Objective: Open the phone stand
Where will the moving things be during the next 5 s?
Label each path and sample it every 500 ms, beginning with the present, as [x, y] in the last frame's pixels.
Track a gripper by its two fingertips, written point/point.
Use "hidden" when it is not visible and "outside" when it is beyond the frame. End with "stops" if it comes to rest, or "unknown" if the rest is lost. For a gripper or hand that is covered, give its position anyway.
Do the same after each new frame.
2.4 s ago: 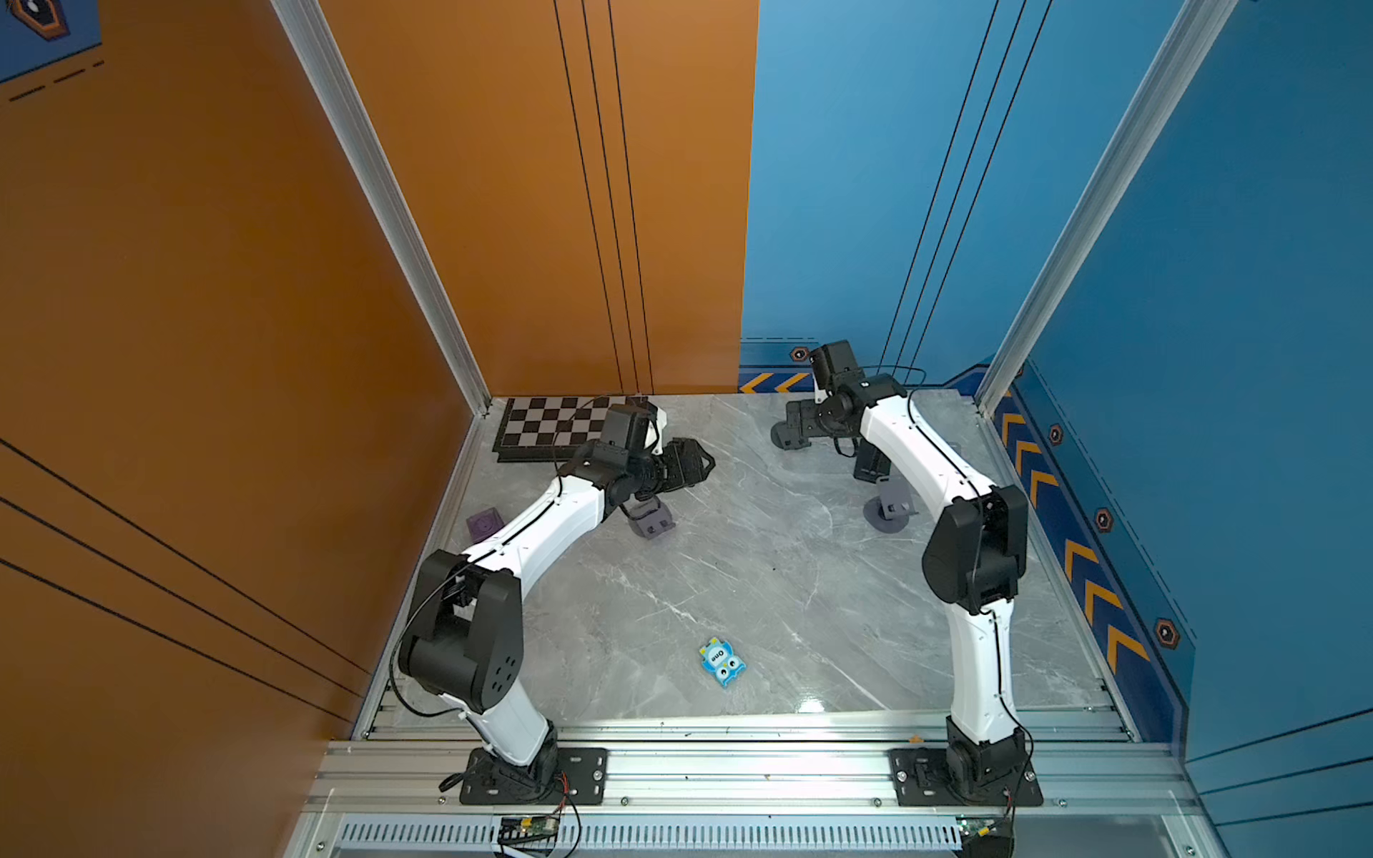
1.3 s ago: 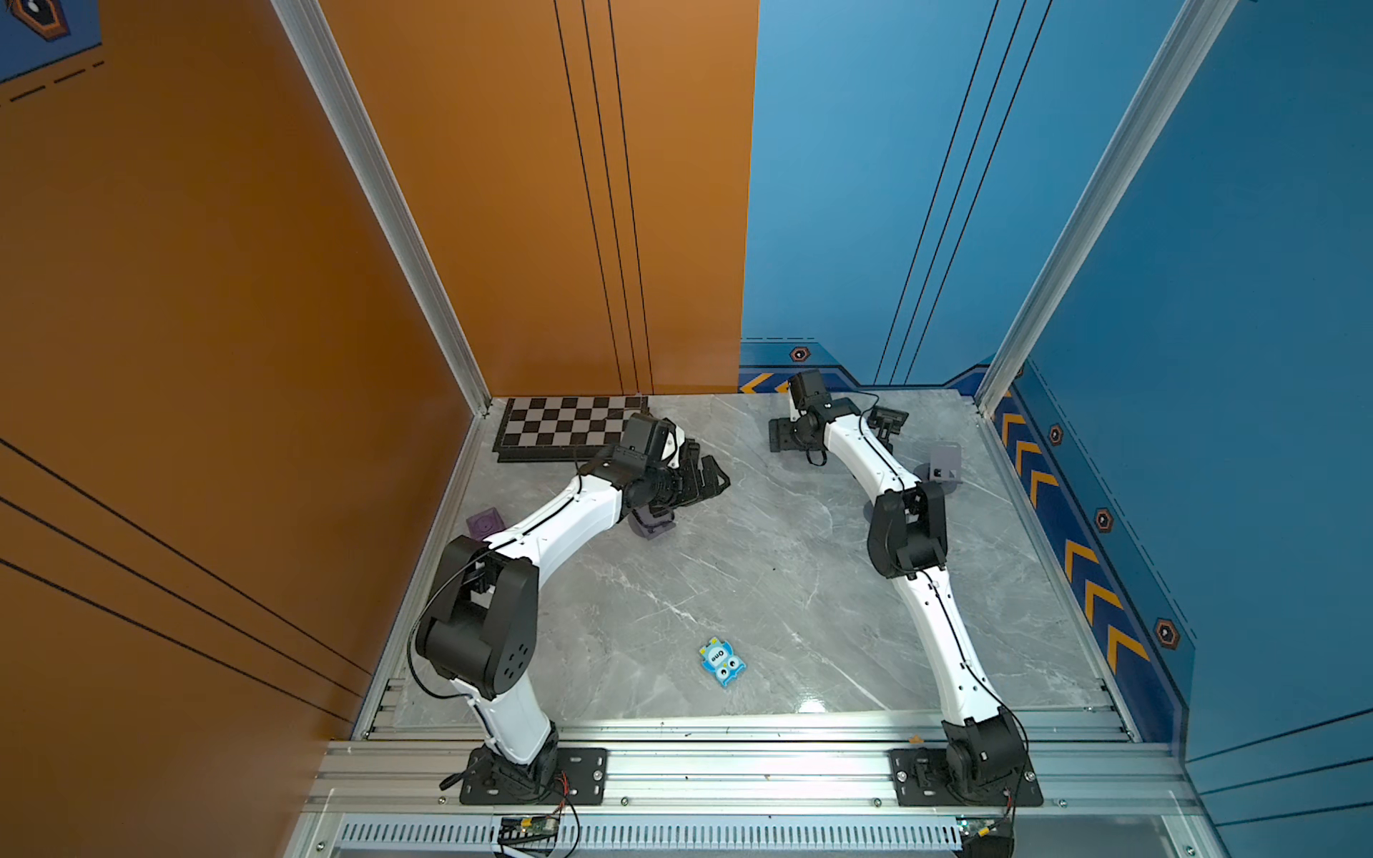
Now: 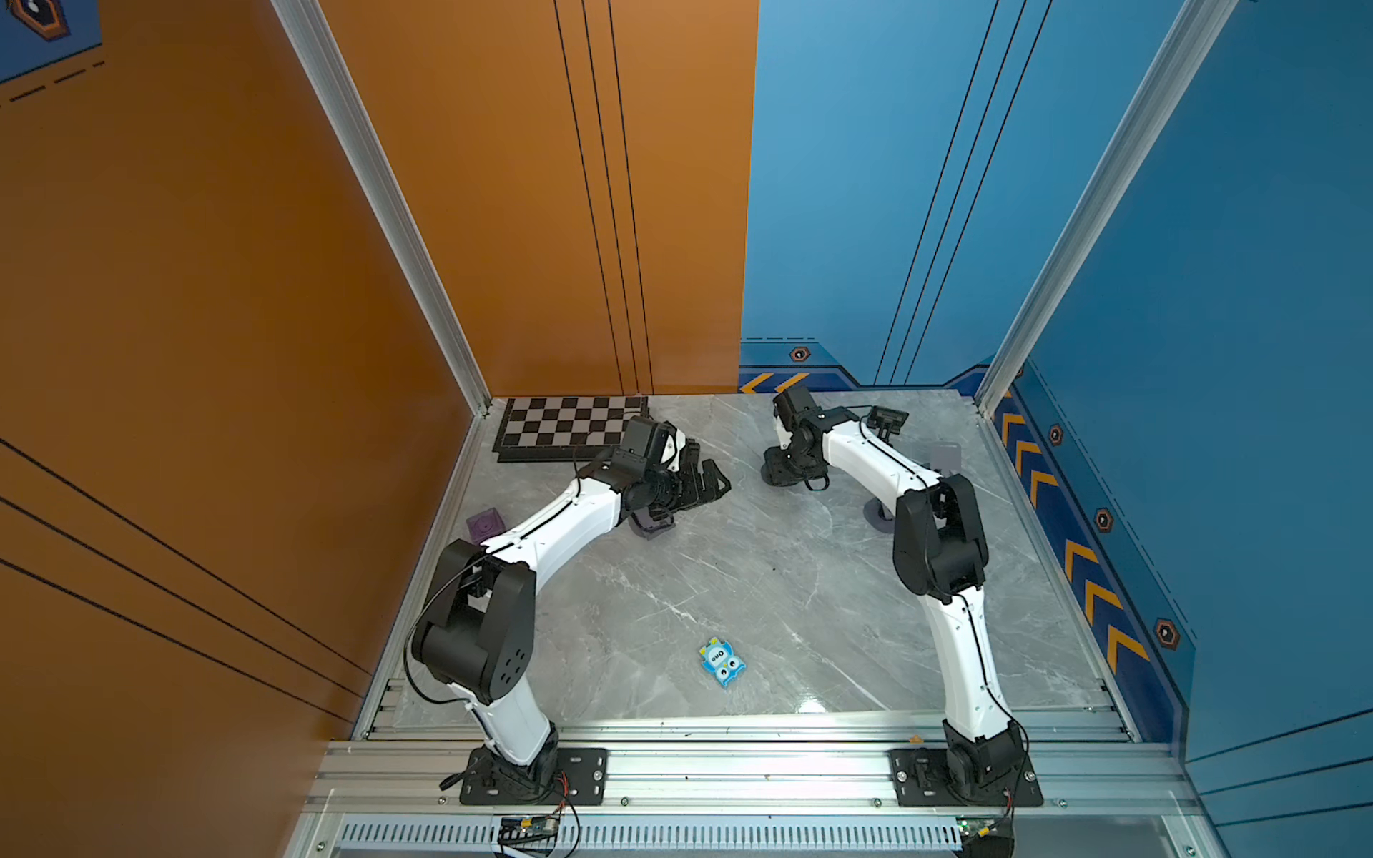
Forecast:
dark grey round-base phone stand: [777, 470] [779, 498] [776, 502] [773, 505] [772, 505] [769, 495] [755, 467] [743, 456] [737, 453] [731, 450] [723, 451]
robot's left gripper: [688, 501]/[730, 486] [684, 504]/[726, 490] [685, 506]/[727, 492] [684, 508]/[726, 495] [684, 508]/[726, 494] [687, 497]/[729, 484] [696, 472]/[731, 459] [712, 466]/[731, 458] [716, 468]/[734, 459] [729, 456]/[730, 456] [722, 458]/[723, 458]
robot's right gripper: [771, 477]/[798, 473] [775, 508]/[802, 503] [773, 513]/[800, 507] [771, 517]/[799, 509] [771, 518]/[798, 511] [770, 507]/[798, 503] [752, 482]/[781, 480] [741, 474]/[771, 473] [732, 471]/[761, 470] [726, 469]/[756, 467] [721, 469]/[750, 468]

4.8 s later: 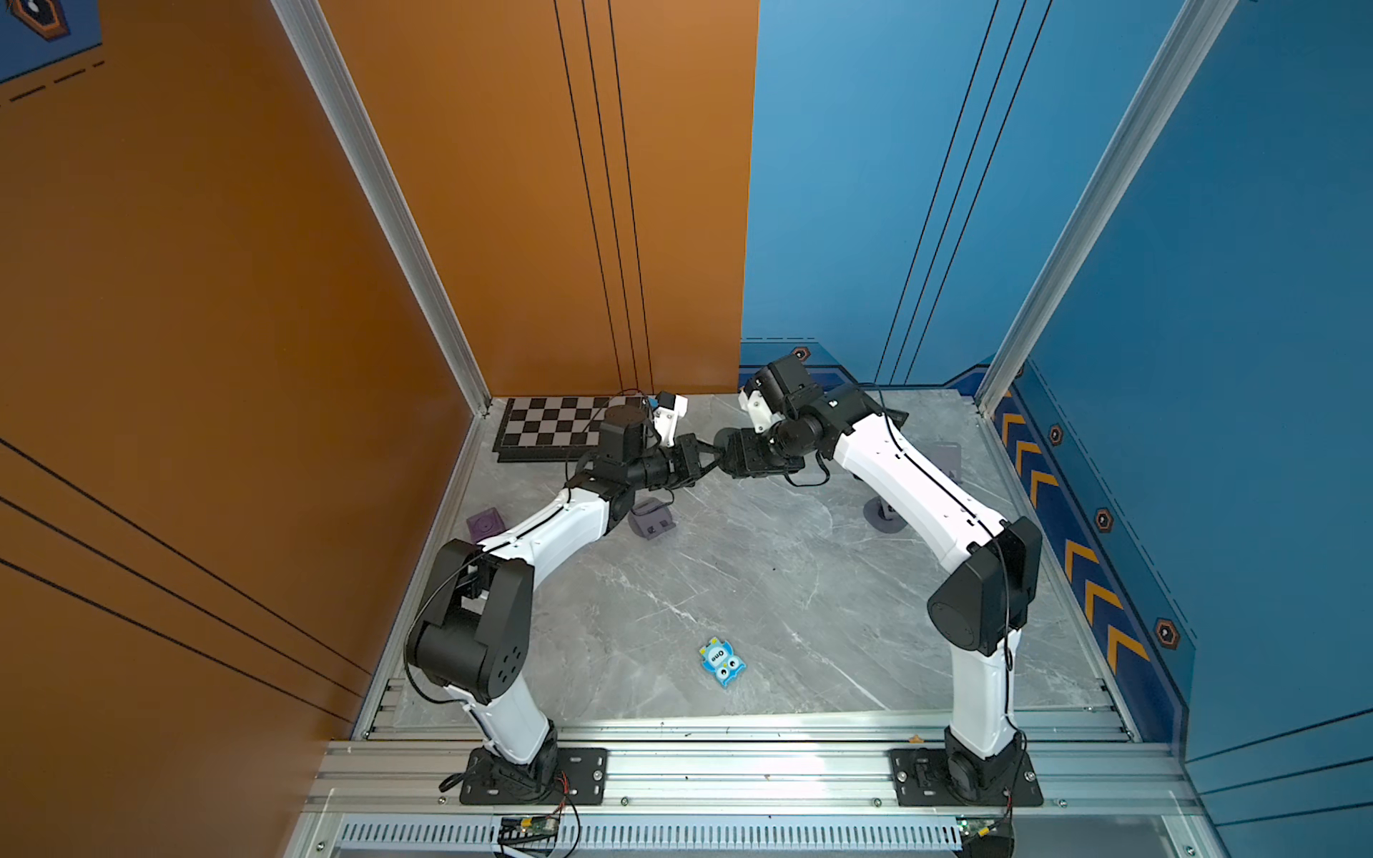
dark grey round-base phone stand: [727, 448] [719, 459] [719, 465] [717, 465] [709, 473] [705, 476] [704, 476] [702, 480] [701, 480] [708, 477] [714, 472]
robot's left gripper: [727, 455]/[728, 455] [714, 465]/[715, 465] [711, 472]/[711, 472] [707, 470]/[708, 470] [698, 471]/[699, 471] [691, 480]/[692, 479] [689, 481]/[690, 481] [689, 483]/[690, 483] [687, 484]/[688, 483] [692, 476]/[693, 475] [696, 475]/[697, 475]
robot's right gripper: [724, 468]/[754, 466] [719, 474]/[748, 473] [722, 476]/[751, 475] [720, 474]/[748, 473] [713, 469]/[749, 469] [706, 459]/[752, 461] [688, 462]/[733, 464] [689, 468]/[715, 470] [689, 468]/[715, 469] [696, 457]/[724, 454] [707, 449]/[736, 445]

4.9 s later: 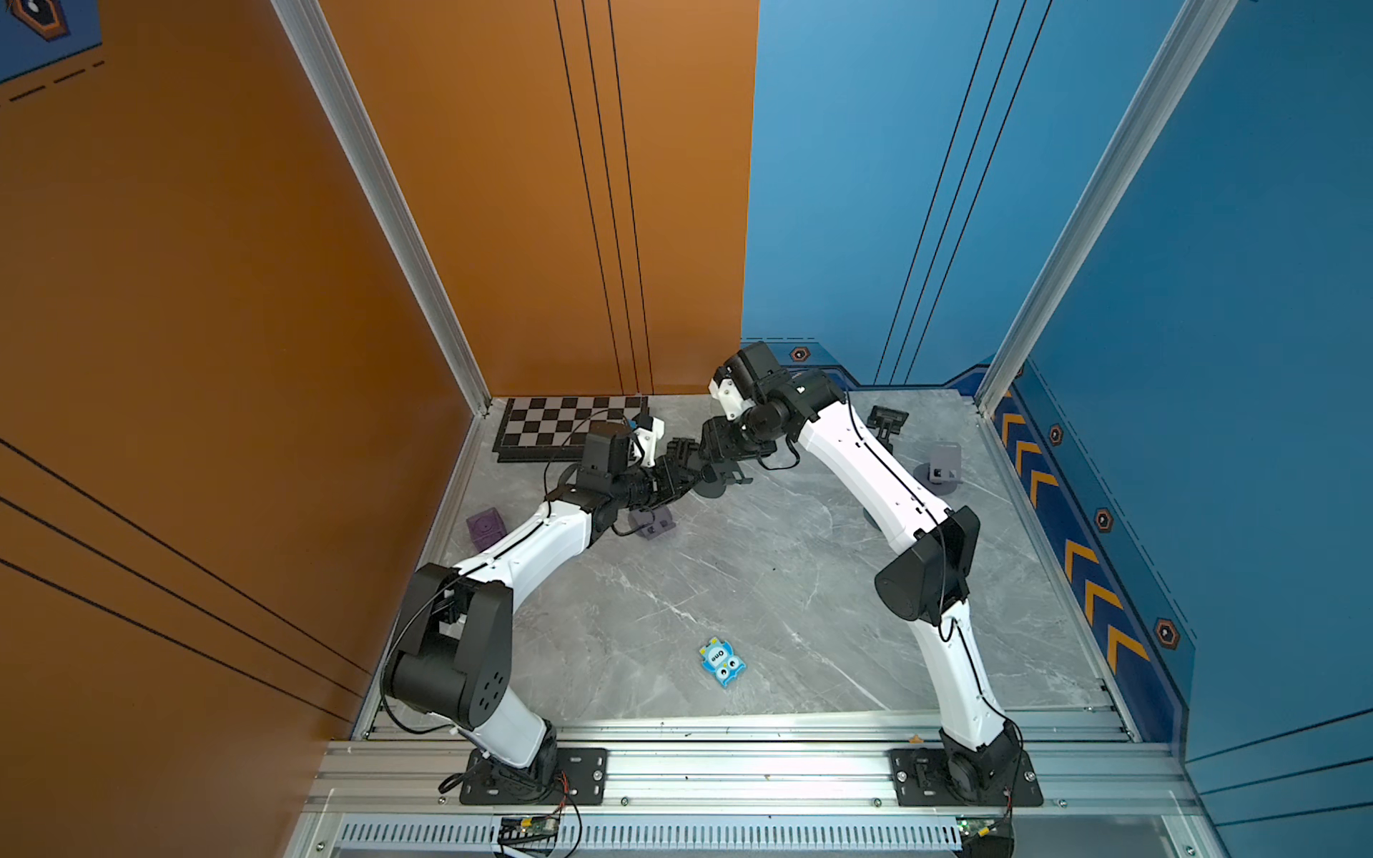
dark grey round-base phone stand: [712, 474] [703, 473] [687, 477] [674, 468] [665, 457] [667, 455] [668, 454] [669, 453] [679, 452] [753, 443] [801, 444]
robot's left gripper: [696, 477]/[697, 477] [694, 472]/[695, 472] [663, 492]/[664, 491] [658, 464]/[659, 464] [662, 465]/[663, 465] [663, 465]/[664, 464] [662, 467]/[662, 466] [660, 465]/[660, 465] [649, 476]/[676, 451] [638, 482]/[667, 459] [636, 498]/[667, 473]
robot's right gripper: [702, 454]/[731, 450] [718, 444]/[747, 440] [720, 432]/[757, 428] [690, 458]/[734, 456] [672, 459]/[713, 454] [667, 446]/[707, 440] [663, 450]/[693, 446] [666, 445]/[692, 441] [680, 439]/[706, 436] [758, 435]/[785, 436] [796, 433]/[824, 431]

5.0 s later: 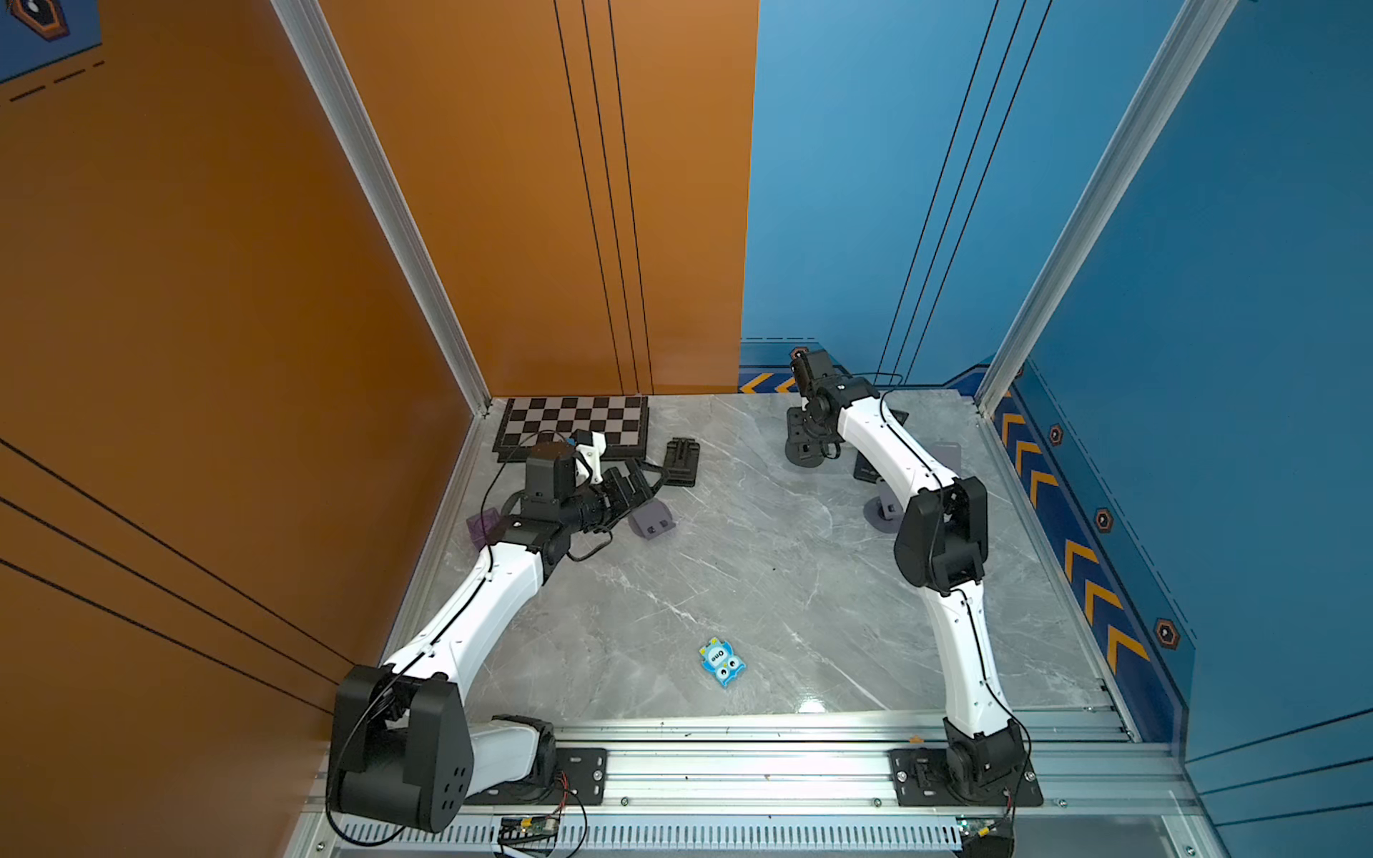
robot's left gripper: [636, 498]/[667, 473] [638, 497]/[670, 473] [653, 496]/[686, 473] [655, 496]/[689, 473] [634, 510]/[670, 488] [570, 557]/[610, 530] [551, 605]/[596, 576] [555, 611]/[600, 583] [558, 607]/[604, 581] stops
robot's right gripper: [797, 433]/[825, 432] [816, 448]/[843, 447] [812, 445]/[857, 447] [813, 433]/[860, 436] [765, 415]/[814, 414] [674, 475]/[720, 463] [640, 540]/[683, 518] [636, 536]/[677, 512] [640, 534]/[674, 516] [645, 529]/[671, 517] [659, 521]/[685, 512]

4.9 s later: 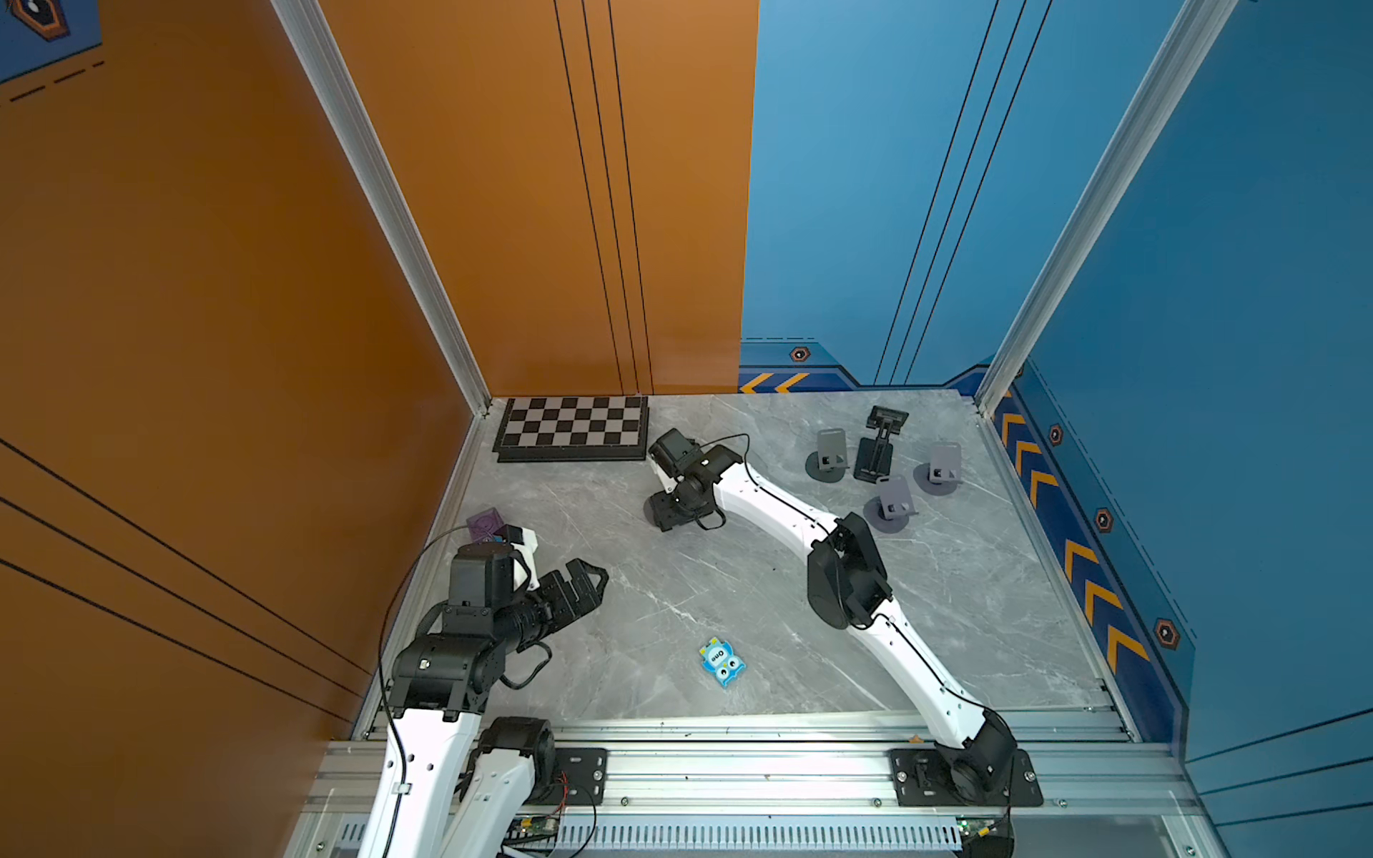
purple round-base phone stand: [659, 508] [677, 494] [695, 480] [708, 468] [713, 458] [714, 452] [712, 450] [707, 449] [699, 454] [695, 467] [697, 478]
robot's left gripper: [560, 603]/[606, 575] [575, 585]/[618, 555] [619, 534]/[661, 511] [662, 493]/[693, 474] [683, 473]/[709, 458] [689, 470]/[713, 456] [694, 466]/[713, 453] [703, 452]/[709, 448] [699, 450]/[701, 449] [691, 456]/[693, 454] [689, 473]/[690, 472]
robot's right gripper: [657, 523]/[683, 513] [662, 506]/[689, 499] [694, 495]/[721, 491] [710, 476]/[738, 476] [712, 472]/[739, 473] [714, 467]/[741, 469] [713, 465]/[740, 466] [703, 469]/[730, 469] [696, 471]/[724, 471] [688, 476]/[717, 474] [689, 489]/[718, 487]

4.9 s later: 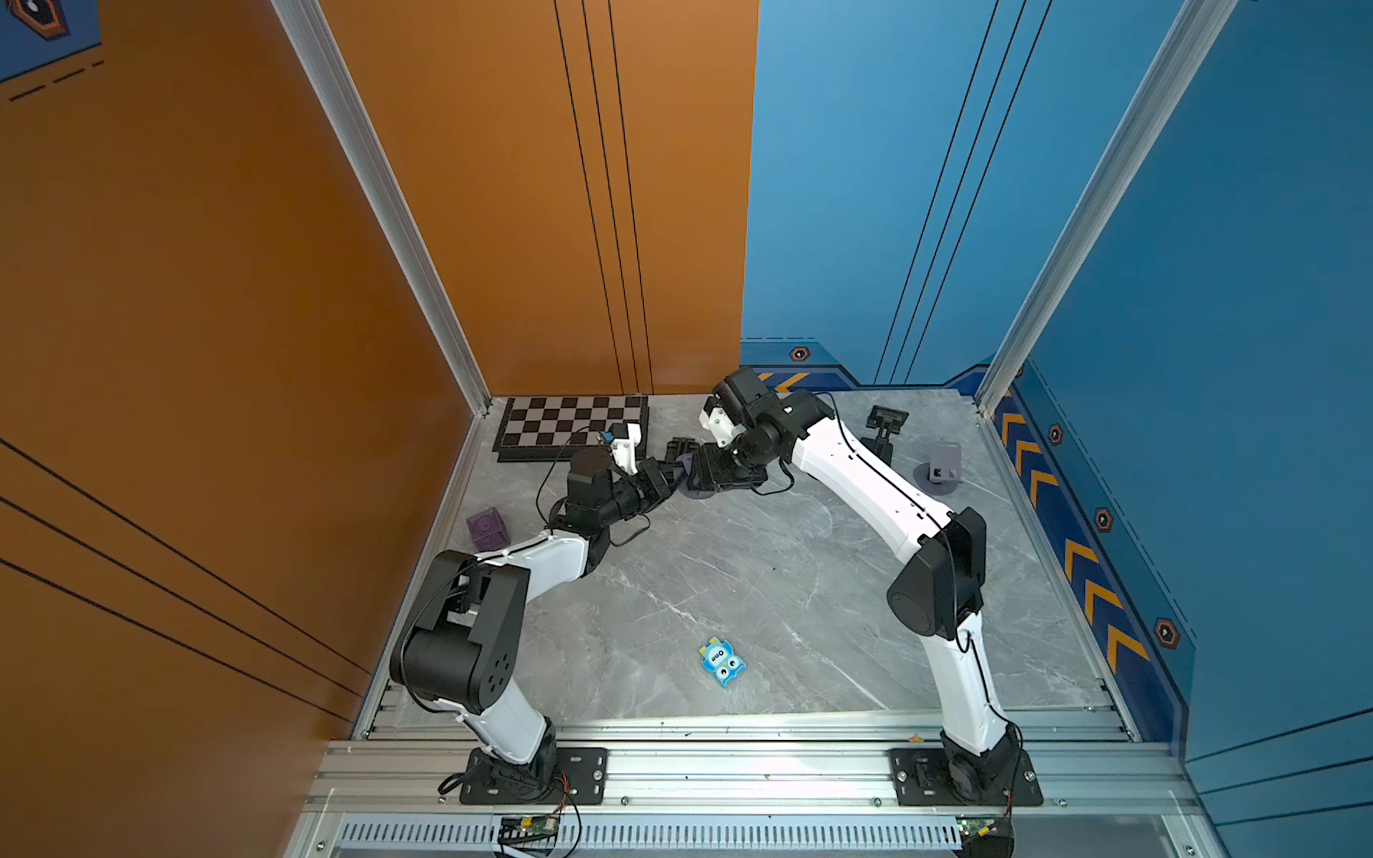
robot's right gripper: [689, 487]/[718, 485] [692, 489]/[722, 486] [695, 487]/[723, 485] [691, 484]/[721, 482] [660, 469]/[704, 464] [669, 476]/[714, 473] [672, 473]/[708, 475] [677, 478]/[702, 479] [677, 475]/[704, 475] [677, 472]/[706, 464] [680, 469]/[709, 459]

